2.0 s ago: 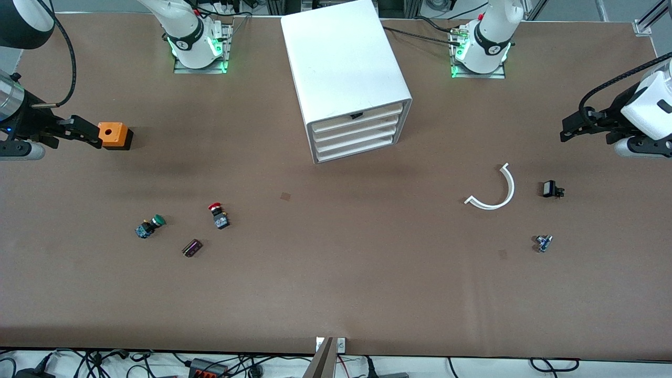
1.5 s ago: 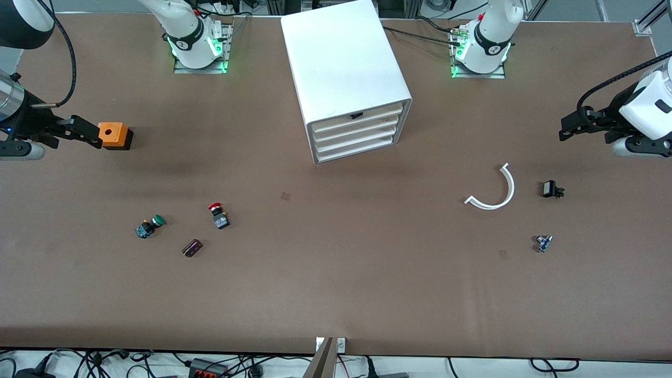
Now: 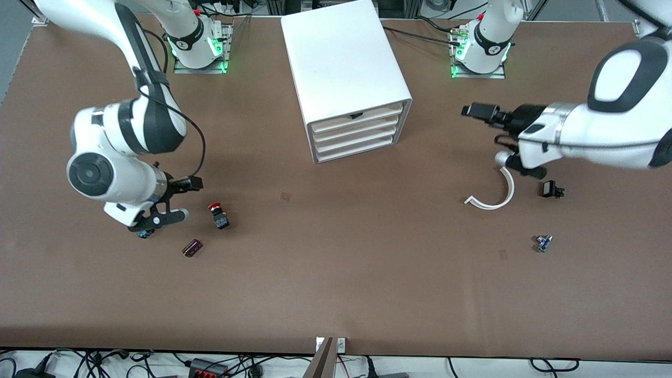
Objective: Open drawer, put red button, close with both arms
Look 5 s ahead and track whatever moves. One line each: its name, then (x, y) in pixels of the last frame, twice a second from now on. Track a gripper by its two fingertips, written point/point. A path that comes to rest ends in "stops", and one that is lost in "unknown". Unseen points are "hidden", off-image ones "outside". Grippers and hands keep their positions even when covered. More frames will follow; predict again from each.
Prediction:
white cabinet drawer: (358, 122) (358, 122) (358, 122) (359, 126) (360, 130) (361, 135) (362, 139) (363, 143) stops
robot's left gripper: (463, 111)/(488, 123) (413, 145)/(427, 160) (373, 130)/(383, 149) (367, 126)/(371, 136) (368, 127)/(369, 131) (380, 157)/(382, 160) (397, 160)/(400, 175) (436, 140)/(447, 157) (469, 153)/(495, 162) (498, 190)/(530, 198) (498, 209)/(530, 216)
robot's right gripper: (163, 195)/(195, 188) (193, 218)/(221, 207) (203, 223)/(229, 210) (210, 221)/(232, 210) (216, 222)/(227, 216) (209, 233)/(222, 226) (228, 230)/(242, 223) (287, 202)/(302, 196) (335, 173)/(350, 170) (350, 165)/(364, 162) (354, 159)/(367, 156)

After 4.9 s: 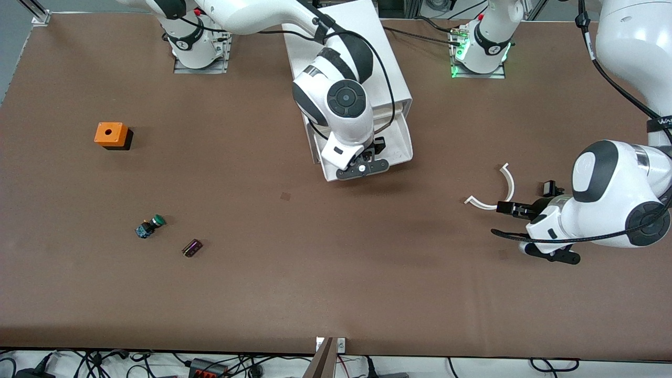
white cabinet drawer: (363, 146) (363, 146) (363, 146) (363, 146) (363, 146) (363, 146) (362, 143) (359, 126) stops
robot's left gripper: (499, 208)/(530, 215) (497, 209)/(529, 216) (497, 209)/(529, 216) (489, 209)/(521, 212) (433, 215)/(463, 211) (380, 195)/(408, 189) (365, 179)/(393, 175) (350, 149)/(378, 144) (354, 139)/(381, 134) (355, 138)/(382, 132) (386, 158)/(416, 149)
robot's right gripper: (353, 161)/(367, 158) (354, 153)/(367, 150) (348, 153)/(370, 148) (321, 172)/(355, 168) (213, 195)/(251, 197) (133, 203)/(172, 204) (95, 196)/(136, 197) (50, 172)/(91, 174) (40, 161)/(81, 161) (48, 149)/(88, 150) (51, 138)/(91, 139)

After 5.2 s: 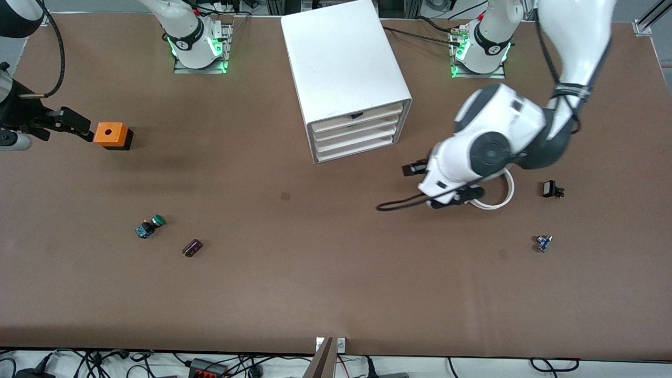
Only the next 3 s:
robot's left gripper: (409, 168)/(441, 160) (484, 180)/(519, 181) (535, 146)/(576, 154) (559, 139)/(601, 147) (547, 139)/(588, 144) (553, 134)/(596, 139) (552, 131)/(594, 136)

